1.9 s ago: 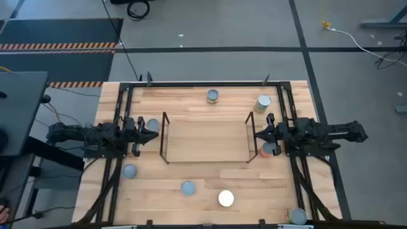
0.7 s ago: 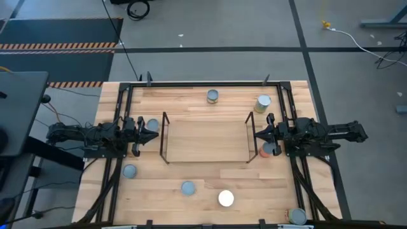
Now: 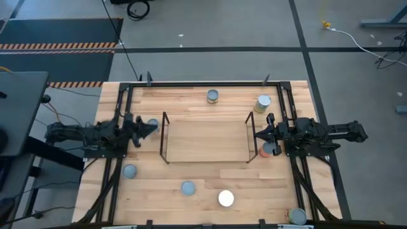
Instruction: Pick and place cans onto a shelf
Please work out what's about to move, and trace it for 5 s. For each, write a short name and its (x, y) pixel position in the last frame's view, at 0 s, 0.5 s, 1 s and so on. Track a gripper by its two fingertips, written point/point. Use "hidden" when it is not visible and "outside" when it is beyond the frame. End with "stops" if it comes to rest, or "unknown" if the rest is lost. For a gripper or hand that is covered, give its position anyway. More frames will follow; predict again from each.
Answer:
small can with pale label: (153, 126) (153, 126) (153, 126) (153, 126) (153, 126) (153, 126) (153, 126) (150, 122) (161, 101) (183, 118) (184, 125)
robot's left gripper: (158, 125)/(158, 125) (144, 95)/(144, 95) (141, 105)/(142, 105) (145, 116)/(150, 121) (148, 114)/(149, 120) (149, 114)/(150, 122) (151, 117)/(152, 123) (150, 119)/(150, 119) (155, 94)/(155, 94) (186, 116)/(186, 116) (182, 124)/(182, 124)
robot's right gripper: (254, 135)/(254, 134) (254, 135)/(254, 134) (254, 135)/(254, 134) (254, 135)/(254, 134) (254, 135)/(254, 134) (254, 135)/(254, 134) (254, 135)/(254, 134) (254, 135)/(254, 134) (255, 134)/(254, 133) (272, 111)/(272, 110) (266, 105)/(266, 105)

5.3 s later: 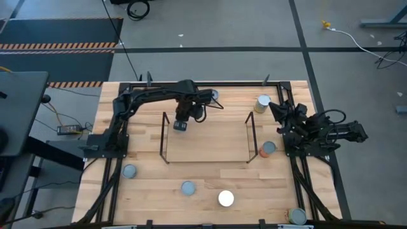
robot's left gripper: (181, 120)/(181, 120) (183, 122)/(183, 125) (182, 122)/(181, 127) (179, 122)/(181, 127) (190, 106)/(192, 112) (172, 99)/(174, 106) (158, 91)/(160, 98) (141, 74)/(145, 80) (160, 60)/(165, 66) (156, 73)/(159, 79) (139, 86)/(141, 92)
robot's right gripper: (270, 102)/(270, 102) (269, 101)/(269, 100) (265, 104)/(267, 101) (261, 108)/(263, 103) (245, 113)/(246, 107) (221, 115)/(224, 109) (205, 117)/(210, 109) (207, 105)/(212, 97) (207, 100)/(210, 92) stops

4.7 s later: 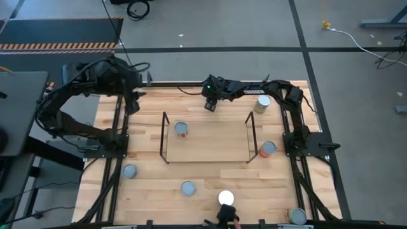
small can with grey lid: hidden hidden hidden (192, 145) (184, 159) (181, 149) stops
robot's left gripper: (144, 88)/(146, 95) (136, 82)/(138, 88) (131, 75)/(134, 81) (136, 83)/(138, 90) (134, 93)/(136, 98) (138, 89)/(140, 94) (139, 88)/(140, 93) (138, 88)/(139, 93) (133, 89)/(134, 95) (133, 104)/(131, 110) (133, 104)/(132, 110)
robot's right gripper: (208, 98)/(210, 92) (208, 98)/(209, 95) (201, 112)/(201, 111) (189, 150)/(189, 149) (184, 165)/(184, 165) (180, 155)/(180, 154) (177, 151)/(178, 149) (179, 152)/(179, 150) (177, 152)/(177, 148) (187, 137)/(189, 133) (187, 146)/(188, 142)

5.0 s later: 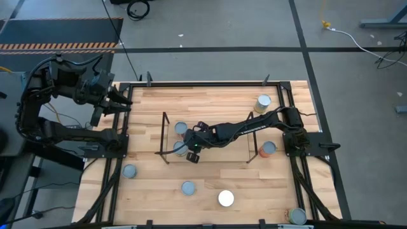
small can with grey lid: (188, 188) (188, 188) (188, 188) (188, 188) (188, 188) (189, 179) (194, 152) hidden hidden hidden hidden
robot's left gripper: (133, 104)/(132, 110) (133, 103)/(132, 109) (135, 98)/(134, 104) (136, 95)/(134, 101) (137, 95)/(135, 101) (137, 96)/(135, 102) (135, 99)/(133, 105) (134, 100)/(132, 106) (134, 100)/(132, 107) (132, 101)/(129, 108) (135, 87)/(133, 95)
robot's right gripper: (187, 145)/(188, 141) (188, 146)/(189, 142) (189, 189)/(187, 181) (187, 201)/(183, 190) (192, 196)/(190, 191) (190, 189)/(190, 188) (192, 159)/(192, 159) (200, 138)/(200, 137) (201, 139)/(201, 139) (204, 138)/(204, 138) (204, 136)/(204, 136)

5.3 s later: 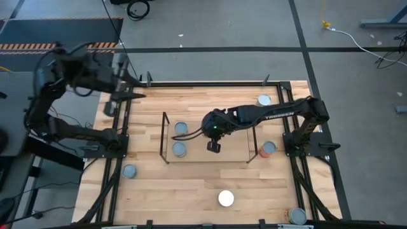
robot's left gripper: (149, 88)/(147, 96) (168, 89)/(166, 96) (150, 107)/(148, 112) (140, 109)/(141, 114) (135, 109)/(136, 114) (134, 111)/(133, 116) (131, 121)/(130, 124) (125, 154)/(128, 155) (141, 172)/(142, 173) (132, 175)/(135, 177) (128, 178)/(136, 182)
robot's right gripper: (205, 135)/(205, 135) (205, 135)/(205, 134) (204, 133)/(204, 133) (199, 136)/(199, 136) (198, 137)/(198, 135) (199, 138)/(198, 133) (213, 120)/(213, 114) (221, 112)/(221, 106) (221, 117)/(221, 111) (221, 113)/(221, 107) (222, 113)/(221, 107)

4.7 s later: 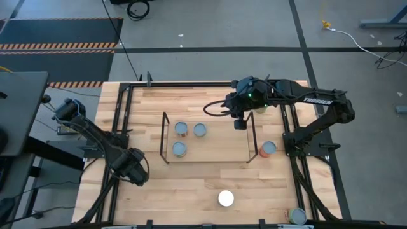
small can with teal label: hidden hidden hidden hidden (155, 200) (176, 175) (197, 154) hidden hidden hidden hidden
robot's left gripper: (128, 171)/(134, 176) (127, 176)/(133, 178) (131, 172)/(131, 172) (140, 180)/(140, 180) (147, 206)/(147, 206) (169, 185)/(169, 186) (194, 160)/(194, 160) (199, 155)/(199, 156) (200, 150)/(200, 155) (198, 154)/(198, 160) (199, 151)/(199, 162)
robot's right gripper: (221, 113)/(221, 107) (222, 113)/(222, 107) (224, 119)/(223, 113) (225, 137)/(224, 131) (223, 149)/(223, 143) (227, 181)/(227, 175) (229, 193)/(231, 187) (226, 187)/(226, 181) (232, 198)/(231, 189) (230, 217)/(227, 205) (231, 214)/(226, 195)

